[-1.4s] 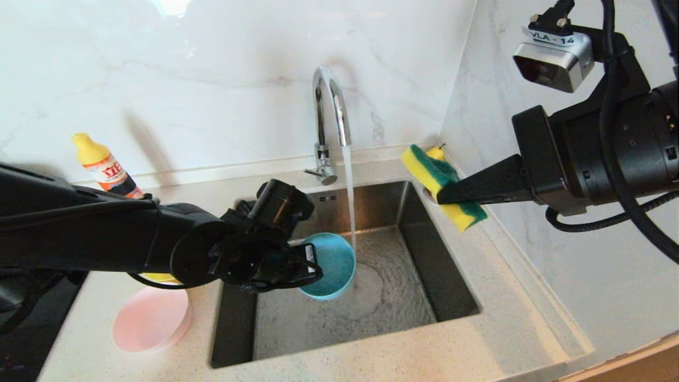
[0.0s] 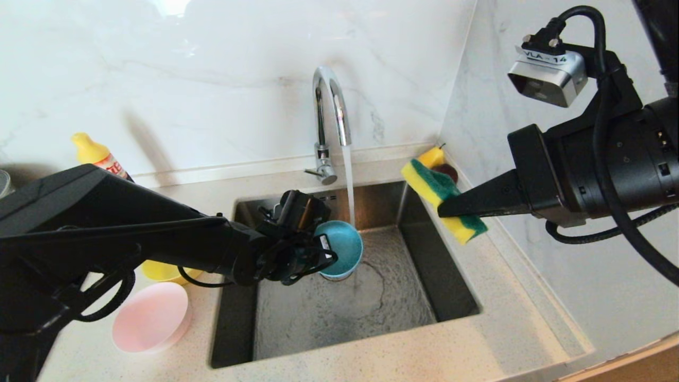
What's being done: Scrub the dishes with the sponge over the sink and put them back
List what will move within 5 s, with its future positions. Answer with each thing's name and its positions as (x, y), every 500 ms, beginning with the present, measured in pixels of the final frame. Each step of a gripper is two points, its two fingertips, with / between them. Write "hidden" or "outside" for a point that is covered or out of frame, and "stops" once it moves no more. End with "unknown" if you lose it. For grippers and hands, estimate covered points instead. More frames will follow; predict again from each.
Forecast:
blue bowl: (334, 250) (335, 242) (336, 235) (337, 231) (335, 237) (336, 239) (338, 238) (320, 228) (289, 213) (257, 197) (245, 171)
yellow and green sponge: (445, 201) (446, 203) (448, 206) (449, 208) (447, 209) (447, 210) (448, 211) (447, 212) stops
robot's left gripper: (312, 254)/(313, 254) (314, 243)/(316, 243) (317, 237)/(318, 237) (315, 235)/(317, 235) (312, 247)/(313, 247) (315, 243)/(317, 243) (318, 242)/(319, 242) (311, 249)/(312, 249) (265, 235)/(267, 235) (229, 196)/(231, 195) (217, 162)/(219, 162)
robot's right gripper: (437, 218)/(438, 219) (439, 221)/(441, 221) (442, 225)/(443, 226) (442, 226)/(443, 226) (440, 228)/(441, 228) (440, 227)/(442, 228) (441, 228)/(442, 228) (441, 229)/(442, 229) stops

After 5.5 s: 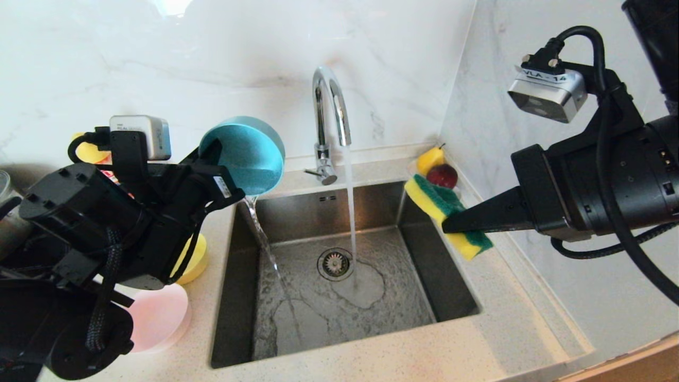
blue bowl: (242, 157) (232, 136) (233, 176) (230, 216) (161, 206) (92, 196) (41, 210) (24, 234) (21, 251) (24, 261) (25, 270)
yellow and green sponge: (449, 218) (449, 222) (450, 221) (452, 219) (453, 225) (454, 231) (452, 235) stops
robot's left gripper: (213, 145)/(215, 145) (204, 127)/(206, 127) (193, 115)/(195, 115) (210, 206)/(211, 206) (165, 213)/(167, 213) (69, 219)/(71, 217) (10, 244)/(12, 242) outside (4, 283)/(5, 281) (3, 290)/(4, 289) (8, 302)/(9, 301)
robot's right gripper: (442, 234)/(443, 234) (442, 239)/(443, 239) (442, 237)/(444, 237) (446, 236)/(447, 236) (455, 244)/(456, 245) (452, 248)/(453, 248) (447, 251)/(448, 252) stops

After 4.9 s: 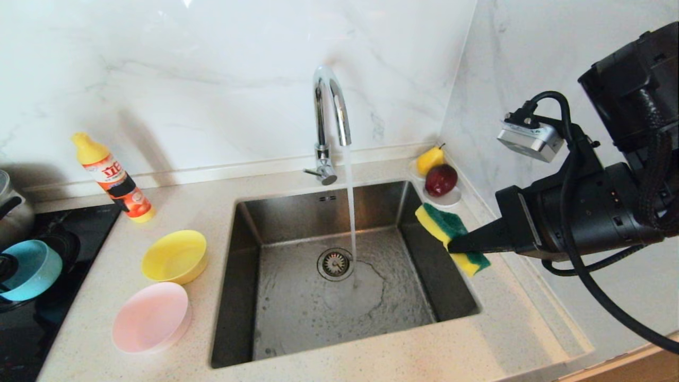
robot's left gripper: (7, 301)/(8, 300) (8, 305)/(9, 303) (1, 314)/(20, 288) outside outside (62, 272)/(82, 264) (82, 297)/(129, 280) (100, 306)/(153, 286) (104, 311)/(160, 289) (120, 308)/(148, 297) (124, 289)/(124, 289)

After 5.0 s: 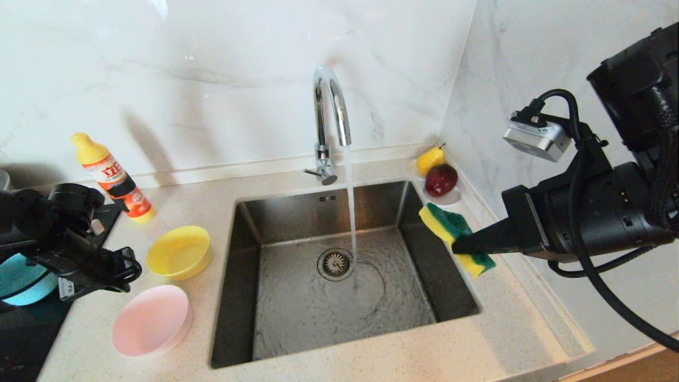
yellow bowl: (179, 254) (179, 254) (179, 254) (179, 253) (177, 247) (166, 237) (156, 227) (166, 220) (217, 216) (268, 212) (306, 215)
robot's left gripper: (124, 289)/(124, 289) (101, 274)/(124, 262) (125, 260)/(163, 238) (137, 262)/(179, 239) (141, 262)/(184, 238) (152, 258)/(174, 246) (140, 248)/(141, 248) (117, 224)/(118, 224) (152, 184)/(153, 184) (238, 203)/(239, 203) (287, 227)/(288, 227)

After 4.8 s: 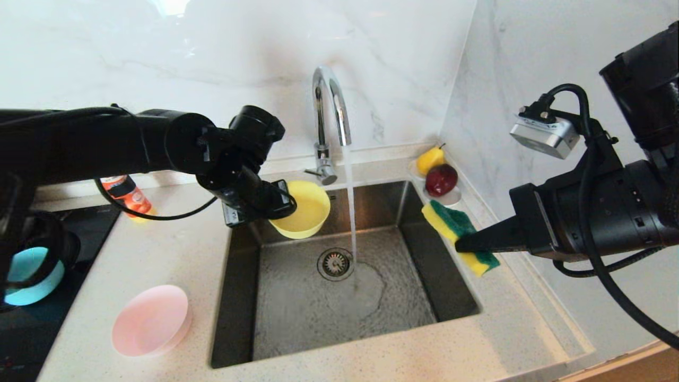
yellow bowl: (298, 210) (318, 223) (338, 236) (343, 244) (332, 245) (292, 209) (258, 159) (236, 123) (218, 92) (203, 72) (219, 194)
yellow and green sponge: (460, 238) (466, 241) (472, 244) (478, 247) (478, 247) (474, 254) (472, 257) (475, 257) (479, 256) (480, 257) (443, 270)
robot's left gripper: (271, 217)/(272, 217) (302, 239)/(303, 239) (314, 244)/(314, 244) (318, 250)/(319, 250) (310, 254)/(311, 254) (261, 214)/(262, 214) (226, 161)/(227, 161) (207, 88)/(208, 88) (169, 39)/(170, 39) (173, 76)/(175, 76) (192, 218)/(193, 218)
robot's right gripper: (456, 253)/(457, 253) (463, 259)/(464, 259) (468, 260)/(469, 260) (473, 263)/(474, 263) (473, 263)/(474, 263) (470, 267)/(471, 267) (468, 272)/(469, 272) (473, 272)/(474, 272) (478, 271)/(479, 271) (478, 271)/(479, 271) (453, 283)/(454, 283)

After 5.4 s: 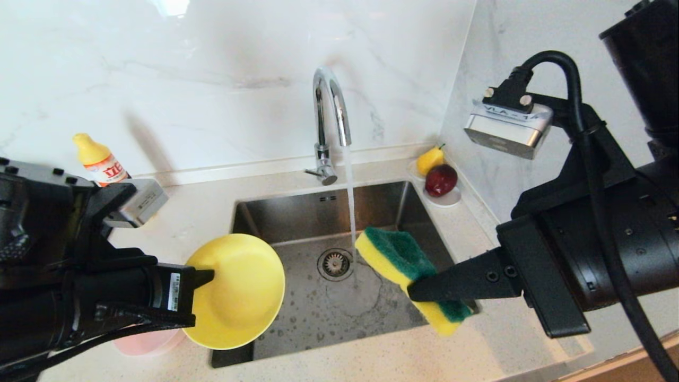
yellow bowl: (232, 292) (264, 296) (289, 296) (299, 296) (302, 302) (303, 305) (304, 306) (305, 293) (305, 283) (302, 281) (300, 278)
yellow and green sponge: (414, 280) (377, 314) (355, 331) (340, 331) (329, 303) (328, 295) (329, 299) (323, 313) (320, 319) (325, 303) (330, 286)
robot's left gripper: (207, 275)/(208, 275) (236, 275)/(237, 276) (265, 271)/(266, 271) (269, 270)/(270, 270) (271, 275)/(272, 275) (273, 283)/(274, 283) (273, 278)/(274, 279) (276, 261)/(277, 261) (278, 262)/(279, 262) (273, 247)/(274, 247) (271, 249)/(272, 249)
robot's right gripper: (407, 306)/(409, 305) (372, 342)/(373, 341) (348, 363)/(349, 362) (331, 354)/(332, 353) (324, 325)/(326, 324) (323, 306)/(324, 306) (329, 321)/(331, 321) (318, 338)/(319, 338) (300, 350)/(302, 349) (300, 352)/(302, 351) (324, 312)/(326, 312)

